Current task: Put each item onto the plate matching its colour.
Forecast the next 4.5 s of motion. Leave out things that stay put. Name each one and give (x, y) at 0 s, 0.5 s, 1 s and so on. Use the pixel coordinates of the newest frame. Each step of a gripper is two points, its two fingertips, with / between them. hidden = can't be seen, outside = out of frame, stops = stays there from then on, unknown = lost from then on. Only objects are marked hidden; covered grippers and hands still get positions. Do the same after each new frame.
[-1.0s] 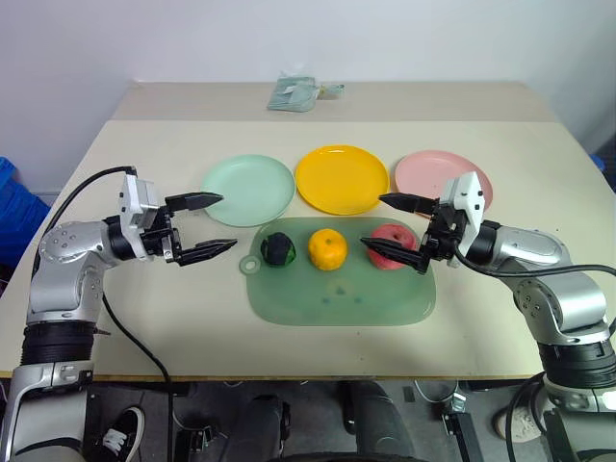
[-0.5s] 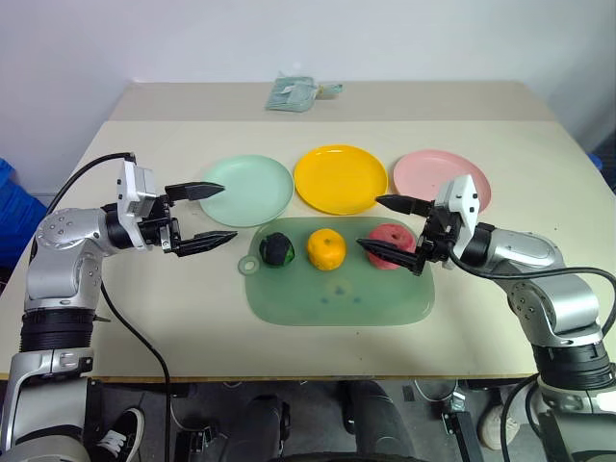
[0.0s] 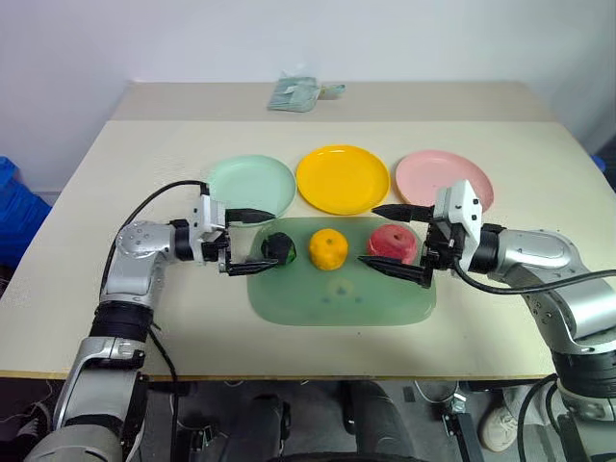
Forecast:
dark green fruit: (277, 249) (277, 249) (245, 165) (233, 171) (235, 180) (237, 190) (234, 190) (231, 191) (229, 192) (237, 190)
yellow-orange citrus fruit: (327, 249) (327, 249) (327, 249) (324, 248) (320, 246) (316, 244) (320, 205) (333, 195) (344, 187) (351, 187)
pinkish red apple: (391, 246) (391, 246) (391, 246) (392, 246) (393, 245) (394, 244) (392, 243) (390, 242) (386, 241) (442, 167)
left gripper: (276, 217)/(279, 262) (286, 233)/(287, 263) (246, 149)/(257, 168) (237, 168)/(249, 192) (241, 193)/(251, 227) (244, 218)/(254, 262) (245, 214)/(255, 255) (249, 218)/(256, 258) (252, 218)/(256, 259) (254, 193)/(270, 226)
right gripper: (372, 210)/(357, 257) (376, 220)/(362, 268) (384, 189)/(361, 232) (362, 199)/(343, 239) (341, 214)/(326, 251) (321, 229)/(310, 264) (338, 209)/(325, 239) (368, 217)/(354, 246) (391, 224)/(376, 250) (444, 157)/(426, 173)

